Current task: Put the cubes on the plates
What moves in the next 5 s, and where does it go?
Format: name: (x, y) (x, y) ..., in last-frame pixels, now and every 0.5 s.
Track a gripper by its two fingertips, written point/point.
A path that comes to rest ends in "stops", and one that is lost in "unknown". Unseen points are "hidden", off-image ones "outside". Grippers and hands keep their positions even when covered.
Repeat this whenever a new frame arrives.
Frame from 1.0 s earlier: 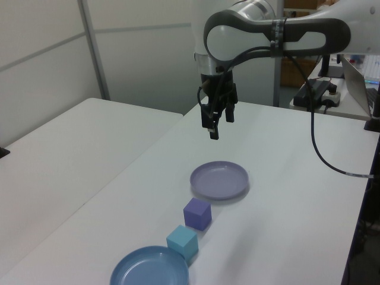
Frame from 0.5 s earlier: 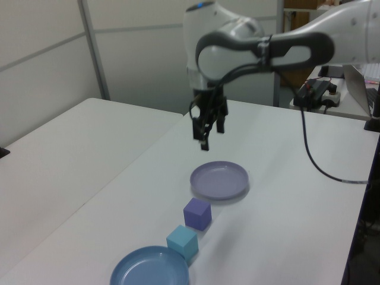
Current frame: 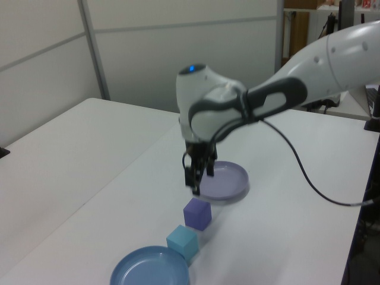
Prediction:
purple cube: (198, 214) (198, 214) (193, 203) (200, 178) (214, 170) (214, 173) (214, 173) (214, 173) hidden (214, 173) (214, 173)
light blue cube: (182, 243) (182, 243) (182, 243) (182, 243) (182, 243) (182, 243) (182, 243) (182, 244) (180, 243) (174, 235) (159, 254)
gripper: (211, 175)/(198, 193) (207, 202)/(195, 221) (200, 202)/(192, 215) (208, 170)/(199, 180) (222, 160)/(211, 172) (210, 169)/(197, 186) (189, 210)/(176, 232) (190, 229)/(179, 252) (189, 237)/(182, 252) (184, 224)/(177, 237) (170, 242)/(163, 258)

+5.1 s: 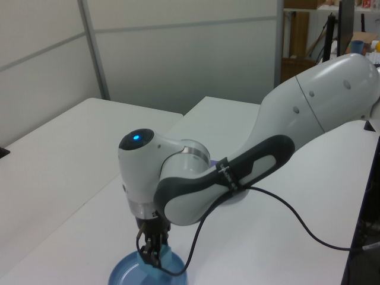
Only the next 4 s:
gripper: (165, 248)/(159, 264) (163, 243)/(151, 268) (182, 198)/(167, 222) (214, 144)/(195, 160) (224, 133)/(204, 149) (224, 133)/(204, 147) (228, 125)/(208, 138) stops

